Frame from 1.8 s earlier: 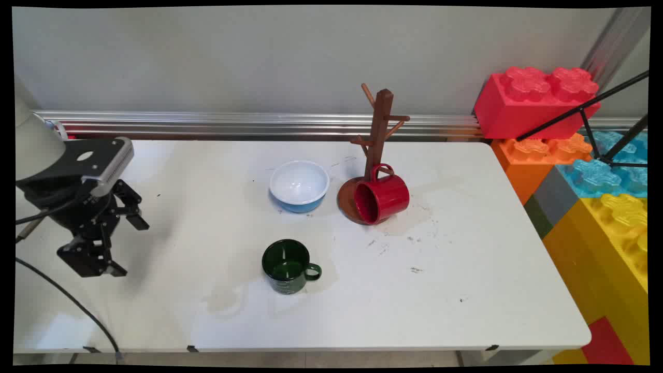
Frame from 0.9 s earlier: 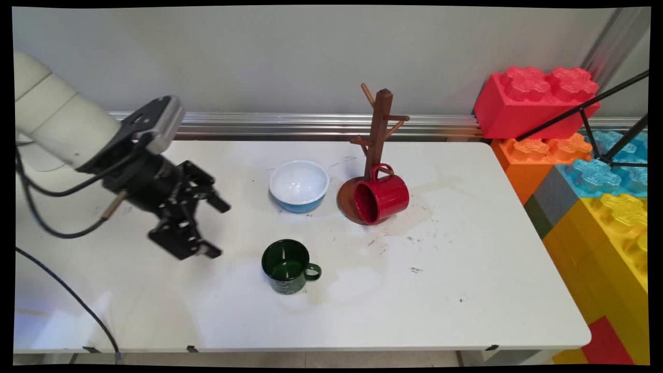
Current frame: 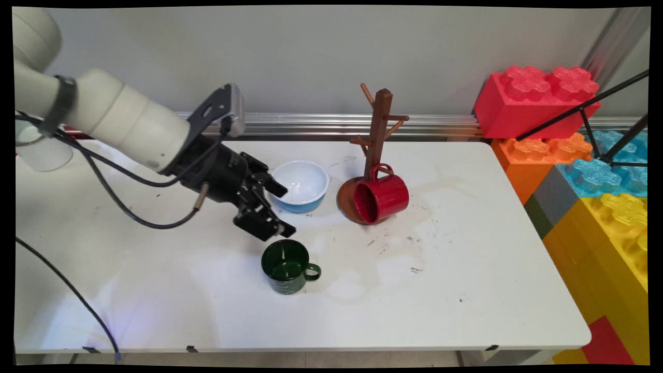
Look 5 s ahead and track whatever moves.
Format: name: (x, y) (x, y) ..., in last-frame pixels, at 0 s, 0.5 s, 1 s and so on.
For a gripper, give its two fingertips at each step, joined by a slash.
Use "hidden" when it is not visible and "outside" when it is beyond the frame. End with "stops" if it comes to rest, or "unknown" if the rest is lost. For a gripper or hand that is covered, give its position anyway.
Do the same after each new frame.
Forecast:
black robot gripper: (293, 231)/(286, 193) (313, 241)/(302, 206) (331, 239)/(316, 209) (348, 234)/(329, 210) (359, 229)/(339, 208) (369, 223)/(348, 205) (380, 219)/(358, 203) (390, 216)/(368, 201) (395, 214)/(374, 201) (400, 212)/(379, 200) (393, 209)/(382, 202)

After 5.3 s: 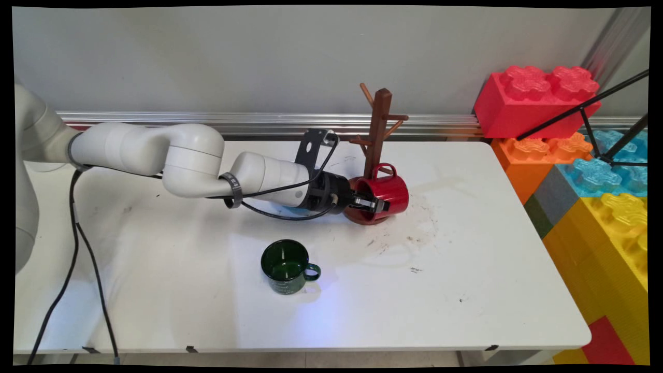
red mug: (382, 196) (378, 197) (381, 196) (391, 196) (403, 201) (412, 212) (412, 219) (399, 223) (387, 225) (381, 234) (373, 245)
black robot gripper: (387, 206)/(383, 203) (384, 207)/(379, 204) (386, 205)/(382, 202) (395, 206)/(391, 203) (408, 211)/(403, 207) (418, 224)/(413, 219) (419, 233)/(414, 228) (407, 238)/(402, 233) (397, 241)/(392, 236) (396, 250)/(390, 245) (391, 264)/(384, 258)

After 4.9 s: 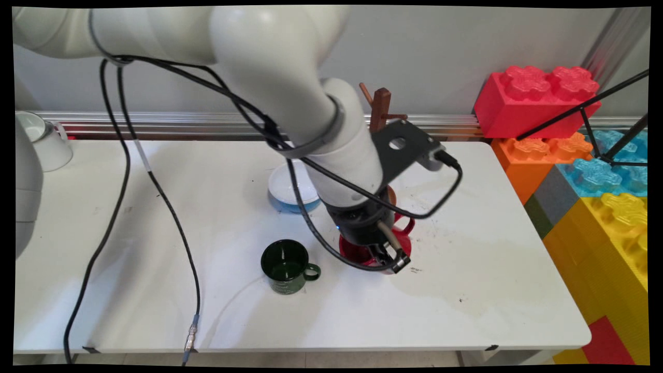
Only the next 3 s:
red mug: (375, 243) (367, 247) (359, 251) (356, 259) (356, 266) stops
black robot gripper: (393, 263)/(386, 257) (385, 268)/(379, 262) (377, 273)/(372, 267) (374, 280)/(369, 274) (374, 285)/(369, 279) (375, 287)/(369, 281) (385, 303)/(361, 269)

